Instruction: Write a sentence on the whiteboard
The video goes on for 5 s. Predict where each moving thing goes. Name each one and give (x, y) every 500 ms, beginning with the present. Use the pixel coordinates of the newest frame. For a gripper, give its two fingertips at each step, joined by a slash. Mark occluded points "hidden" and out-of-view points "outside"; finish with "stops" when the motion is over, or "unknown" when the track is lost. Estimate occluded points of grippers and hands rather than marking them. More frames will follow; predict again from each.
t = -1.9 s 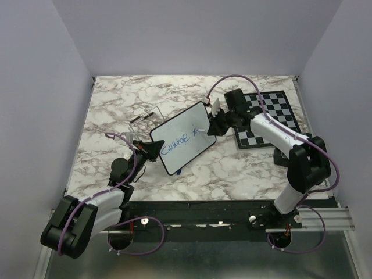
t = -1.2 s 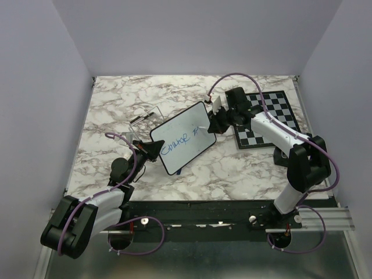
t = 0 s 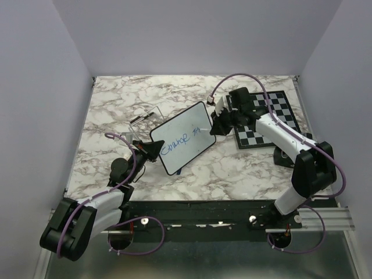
white marker pen: (213, 131) (212, 134) (212, 135) (204, 145) (192, 159) (186, 164) (185, 162) (186, 161) (187, 158) (186, 156) (184, 161)
robot's right gripper: (212, 132)/(212, 131) (211, 136)/(212, 135) (211, 136)/(212, 136) (213, 133)/(213, 132) (190, 160)/(190, 159) (185, 165)/(186, 164) (185, 164)/(185, 163) (186, 162)/(186, 161) (187, 159)/(187, 158) (185, 157)/(185, 156) (183, 163)/(183, 162)

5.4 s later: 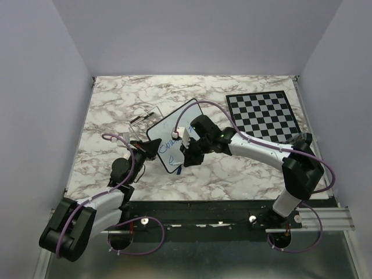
white marker pen: (185, 162) (189, 157) (189, 155) (189, 155) (191, 158) (192, 155) (193, 151) (195, 152) (195, 150) (194, 147) (193, 148)
robot's right gripper: (185, 164)/(185, 163) (189, 158)/(189, 158) (188, 156)/(188, 155) (188, 156)/(189, 155) (191, 160)/(191, 159) (192, 151)/(192, 150) (192, 152)/(193, 152) (193, 154)/(194, 153) (195, 152)/(195, 151) (194, 149)/(194, 148) (192, 150)/(192, 149)

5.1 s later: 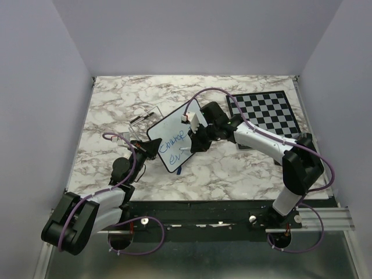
white marker pen: (192, 149) (194, 152) (196, 153) (198, 149) (201, 149) (202, 146) (199, 146) (198, 145) (199, 148) (200, 148) (199, 145)
robot's right gripper: (191, 150)/(192, 150) (193, 154)/(193, 153) (195, 155)/(195, 154) (198, 150)/(198, 149) (202, 150)/(202, 149) (201, 147)/(202, 146) (198, 148)/(198, 147) (197, 147)/(197, 146) (199, 151)/(200, 150) (199, 152)/(200, 151) (198, 146)/(198, 145)

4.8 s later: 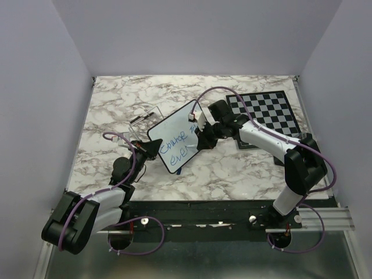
white marker pen: (199, 146) (199, 145) (200, 145) (201, 146) (202, 146) (204, 145) (203, 141) (202, 140) (205, 147) (203, 150) (207, 140)
robot's right gripper: (198, 148)/(198, 147) (198, 146)/(199, 145) (199, 144)/(200, 144) (200, 145)/(200, 144) (201, 148)/(202, 147) (203, 147)/(204, 146) (202, 142)/(202, 141) (202, 142)/(202, 141) (206, 150)/(206, 150) (203, 152)/(203, 151) (206, 141)/(207, 140)

